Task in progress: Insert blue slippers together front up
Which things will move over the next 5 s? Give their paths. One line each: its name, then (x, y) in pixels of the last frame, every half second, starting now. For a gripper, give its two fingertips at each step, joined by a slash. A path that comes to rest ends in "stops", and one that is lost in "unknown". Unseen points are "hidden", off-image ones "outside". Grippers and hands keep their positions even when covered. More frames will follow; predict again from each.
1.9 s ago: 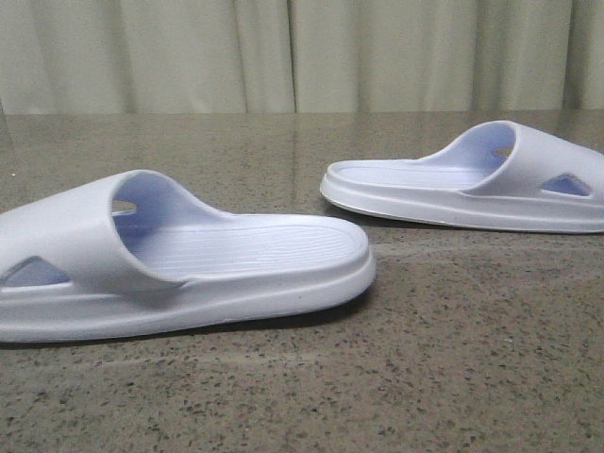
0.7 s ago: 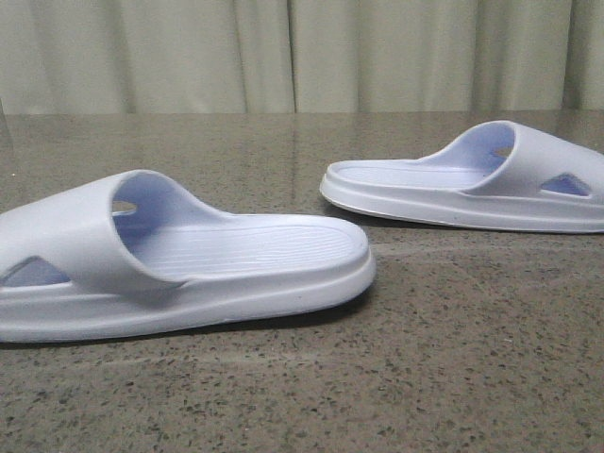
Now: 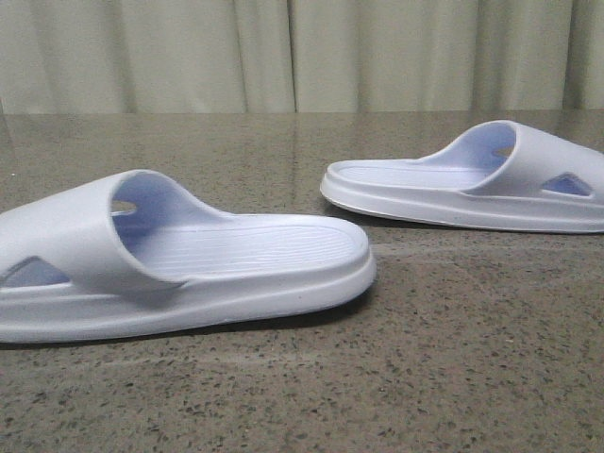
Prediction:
pale blue slipper: (162, 264) (162, 264) (162, 264) (162, 264) (162, 264) (162, 264) (162, 264) (162, 264) (162, 264) (165, 262) (179, 251)

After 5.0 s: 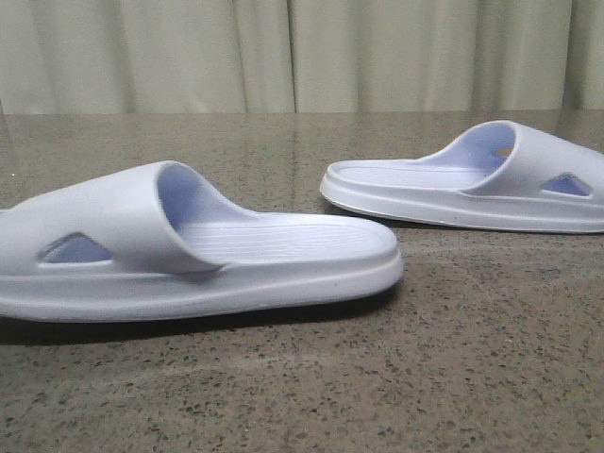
pale blue slipper: (179, 251) (189, 253) (212, 178) (236, 104) (237, 84) (234, 82) (233, 85) stops
pale blue slipper: (481, 184) (481, 184) (481, 184) (481, 184) (481, 184) (481, 184) (481, 184) (468, 184) (460, 183) (466, 158) (467, 11)
right gripper: outside outside outside outside outside outside outside (588, 75)/(574, 157) (585, 72)/(592, 173) (590, 38)/(598, 153) outside

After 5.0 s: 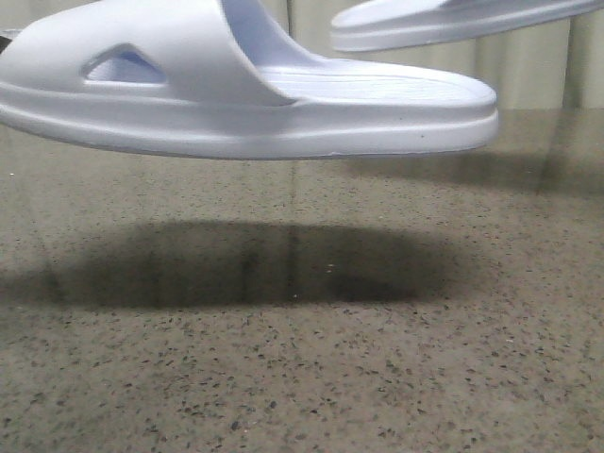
pale blue slipper: (232, 87) (226, 92) (231, 89) (235, 86) (230, 89) (223, 93) (217, 98) (207, 106) (196, 114) (210, 104) (215, 93)
pale blue slipper: (467, 11) (377, 1) (403, 14) (429, 28) (430, 41) (426, 55) (421, 68) (407, 80) (390, 92) (409, 77) (417, 53)
left gripper: (17, 50)/(8, 90) (17, 54)/(8, 93) (20, 46)/(8, 85) (22, 38)/(9, 77) (27, 29)/(11, 69) (33, 21)/(14, 61) (38, 13)/(16, 53) (38, 10)/(16, 49) (36, 8)/(14, 46) (42, 11)/(20, 52) (46, 26)/(26, 67)
right gripper: outside outside outside outside outside outside outside outside (512, 79)/(533, 113) (504, 64)/(535, 124) outside

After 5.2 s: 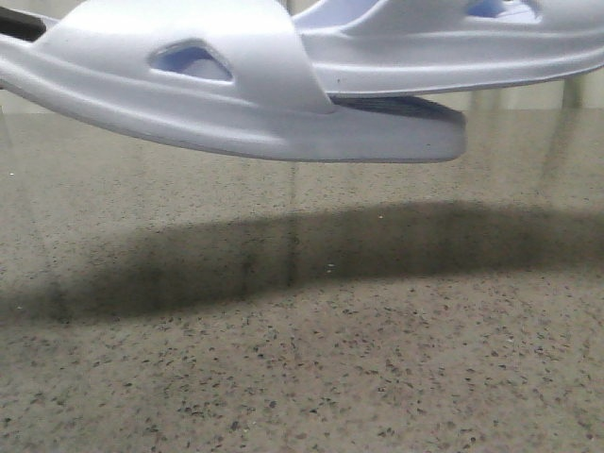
pale blue slipper: (212, 89) (230, 126) (247, 164) (261, 195) (261, 204) (260, 212) (260, 217) stops
pale blue slipper: (415, 42) (415, 81) (415, 120) (414, 151) (410, 154) (406, 156) stops
left gripper: (47, 35)/(28, 76) (82, 80)/(61, 117) (116, 125)/(94, 159) (143, 160)/(121, 193) outside outside outside outside outside outside outside

